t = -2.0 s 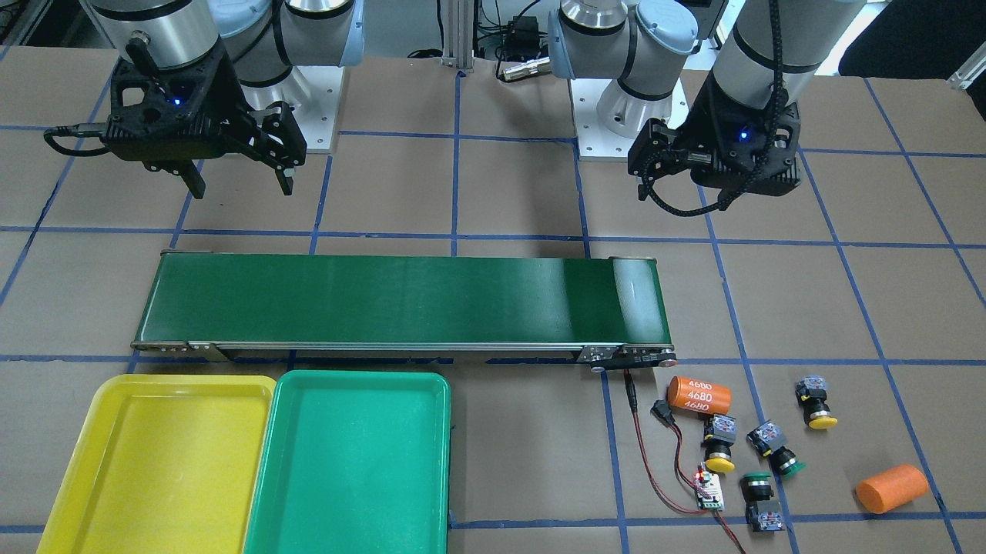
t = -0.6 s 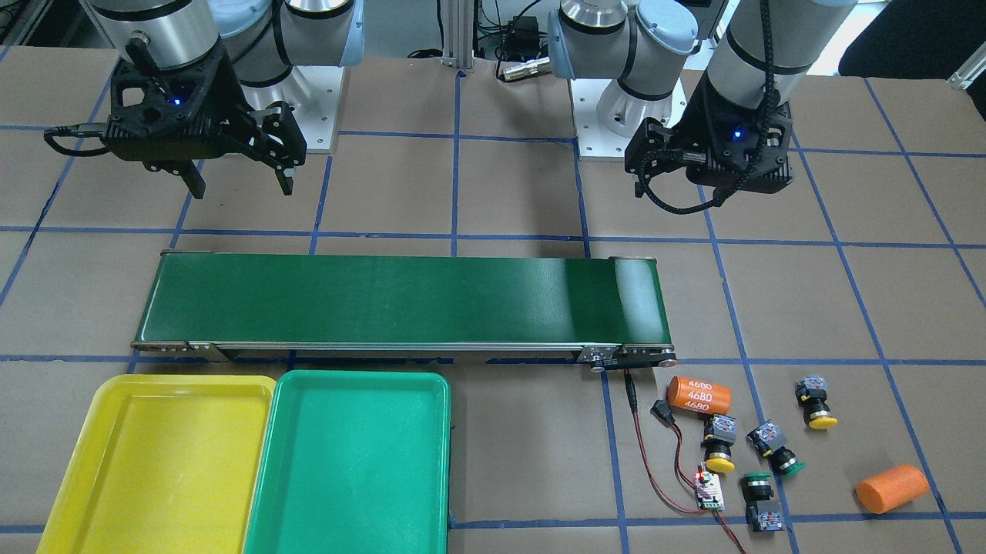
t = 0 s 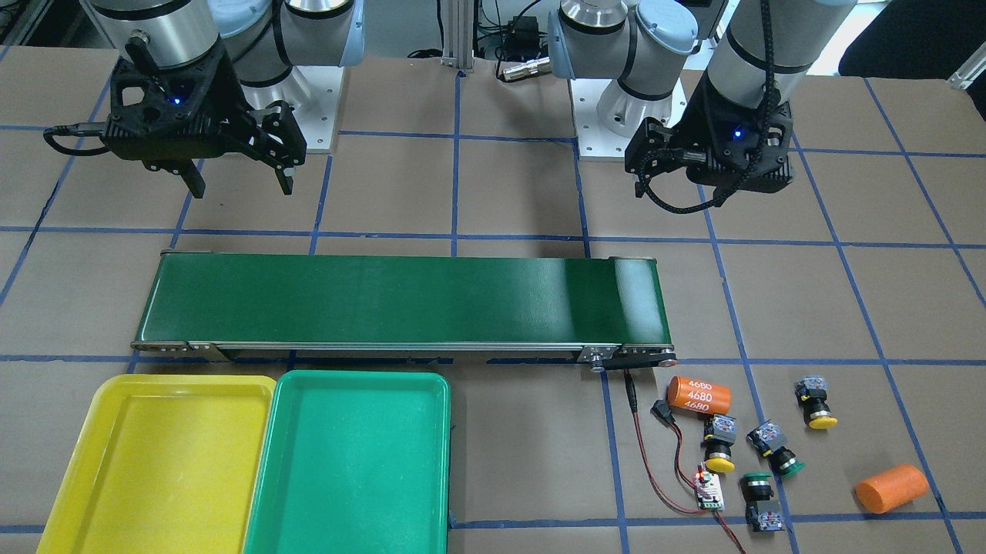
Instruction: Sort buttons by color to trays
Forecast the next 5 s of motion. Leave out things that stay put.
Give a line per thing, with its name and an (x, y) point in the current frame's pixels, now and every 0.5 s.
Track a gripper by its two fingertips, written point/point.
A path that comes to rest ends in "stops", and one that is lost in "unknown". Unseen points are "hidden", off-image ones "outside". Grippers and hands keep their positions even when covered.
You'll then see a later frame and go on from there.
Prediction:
robot's left gripper: (711, 203)/(640, 194) (710, 202)/(640, 193) (713, 203)/(643, 194) (745, 213)/(676, 207) (830, 251)/(760, 255) (912, 322)/(847, 333) (975, 395)/(913, 410) (959, 455)/(902, 469) (941, 479)/(888, 493) (929, 480)/(877, 494) (924, 480)/(872, 493)

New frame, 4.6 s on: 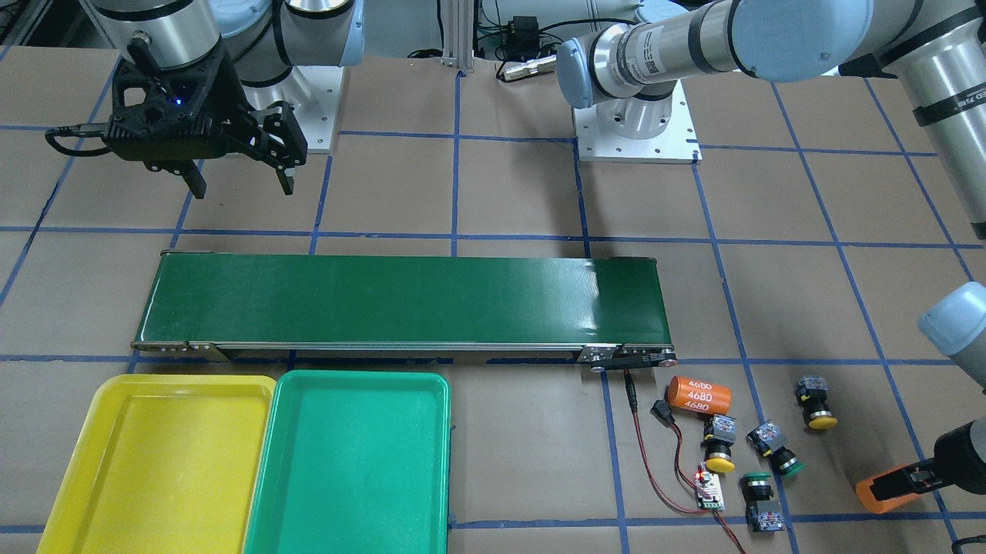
plain orange cylinder: (892, 488) (892, 488) (892, 488) (892, 488) (892, 488) (890, 485) (890, 475) (880, 460) (797, 405) (714, 350) (649, 306)
robot's left gripper: (928, 480)/(876, 494) (924, 480)/(872, 493) (923, 480)/(871, 493) (929, 483)/(877, 497) (931, 487)/(878, 500) (921, 487)/(870, 500) (908, 486)/(861, 498) (911, 466)/(860, 475) (811, 381)/(754, 380) (710, 338)/(654, 333) (676, 313)/(625, 303)

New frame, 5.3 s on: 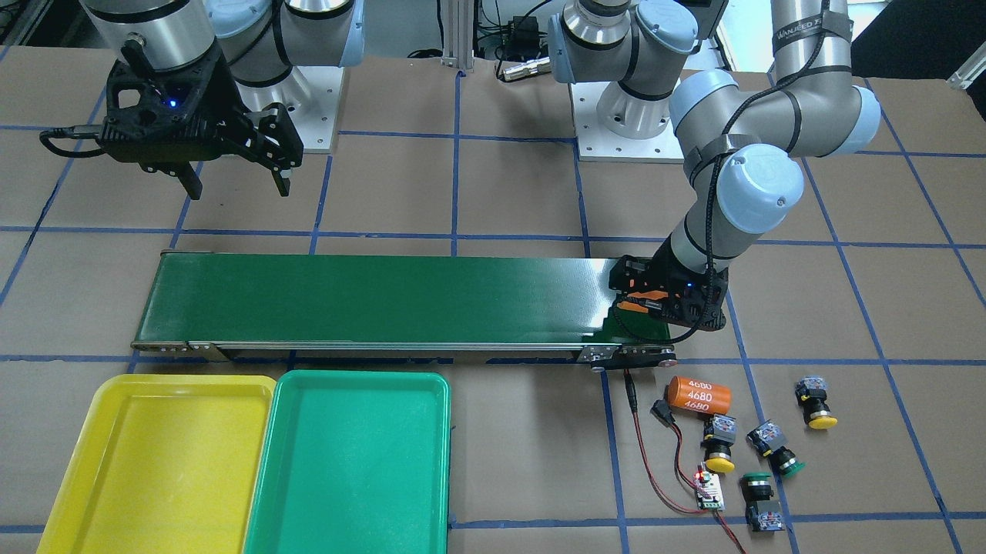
plain orange cylinder: (641, 302) (638, 298) (634, 295) (631, 295) (622, 297) (612, 299) (601, 299) (590, 299) (580, 299) (569, 299) (558, 299)
robot's left gripper: (670, 309)/(620, 298) (660, 302)/(611, 292) (663, 299)/(610, 288) (680, 299)/(623, 288) (746, 329)/(683, 322) (781, 377)/(718, 369) (768, 418)/(709, 409) (744, 422)/(688, 417) (736, 417)/(680, 411) stops

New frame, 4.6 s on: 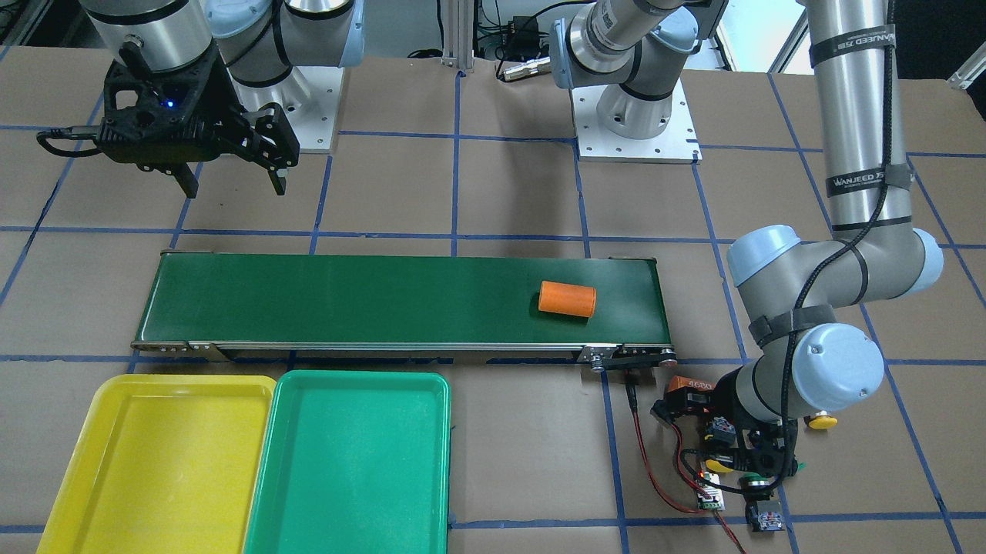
plain orange cylinder: (567, 299) (556, 299) (545, 299) (534, 299) (523, 299) (511, 299) (500, 299) (489, 298) (477, 297) (466, 296) (455, 295)
orange cylinder labeled 4680: (699, 396) (699, 394) (699, 393) (698, 391) (696, 390) (702, 389) (719, 387) (731, 381) (699, 339) (667, 296) (650, 292)
robot's left gripper: (731, 417)/(675, 411) (730, 414)/(675, 408) (725, 409)/(670, 402) (723, 404)/(669, 397) (725, 401)/(670, 394) (723, 399)/(669, 392) (726, 401)/(676, 394) (761, 390)/(707, 384) (737, 331)/(681, 325) (690, 298)/(637, 293) (670, 300)/(619, 295)

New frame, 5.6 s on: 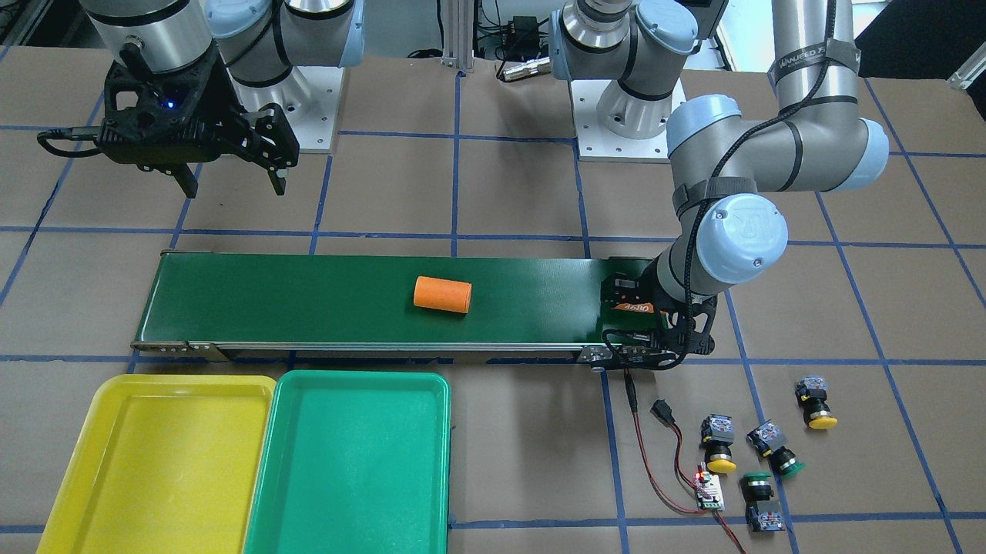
plain orange cylinder: (442, 294) (432, 294) (422, 294) (412, 294) (401, 294) (390, 294) (379, 294) (369, 294) (358, 294) (348, 293) (338, 292)
orange cylinder labeled 4680: (633, 297) (626, 297) (618, 297) (610, 297) (601, 297) (589, 297) (579, 297) (569, 297) (560, 297) (550, 297) (540, 297)
yellow push button: (815, 402) (815, 402) (815, 402) (815, 402) (815, 402) (815, 402) (815, 402) (815, 402) (811, 397) (795, 380) (779, 362)
robot's left gripper: (665, 307)/(614, 301) (664, 301)/(608, 295) (691, 267)/(629, 261) (823, 262)/(757, 261) (879, 326)/(818, 326) (867, 370)/(810, 371) (833, 381)/(780, 384) (832, 384)/(780, 385) (821, 386)/(792, 386) (820, 382)/(796, 381) (782, 348)/(757, 345)

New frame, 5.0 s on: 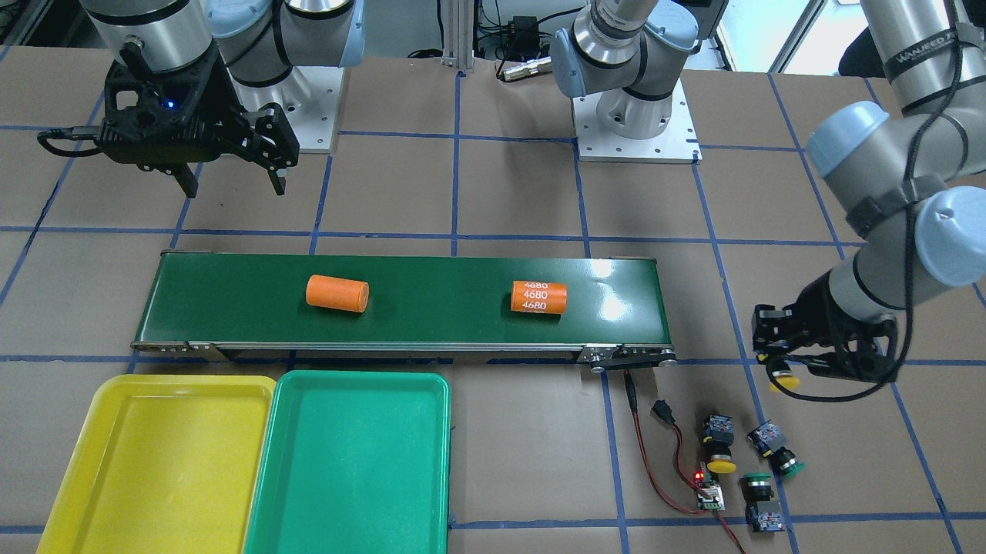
plain orange cylinder: (337, 292) (327, 292) (316, 292) (305, 292) (294, 292) (282, 292) (271, 292) (261, 292) (248, 292) (236, 291) (224, 291)
orange cylinder labeled 4680: (539, 297) (529, 297) (519, 297) (509, 297) (498, 297) (487, 297) (476, 297) (464, 297) (453, 296) (441, 295) (430, 295)
yellow push button: (778, 362) (732, 341) (686, 320) (644, 302) (633, 303) (621, 304) (611, 305) (601, 305) (590, 305) (578, 305) (569, 305)
robot's left gripper: (777, 345)/(752, 342) (687, 300)/(663, 295) (664, 293)/(641, 288) (654, 290)/(632, 285) (681, 293)/(628, 283) (786, 333)/(725, 330) (844, 391)/(786, 396) (835, 405)/(783, 412) (814, 410)/(765, 421) (802, 413)/(755, 425) (800, 426)/(753, 439)

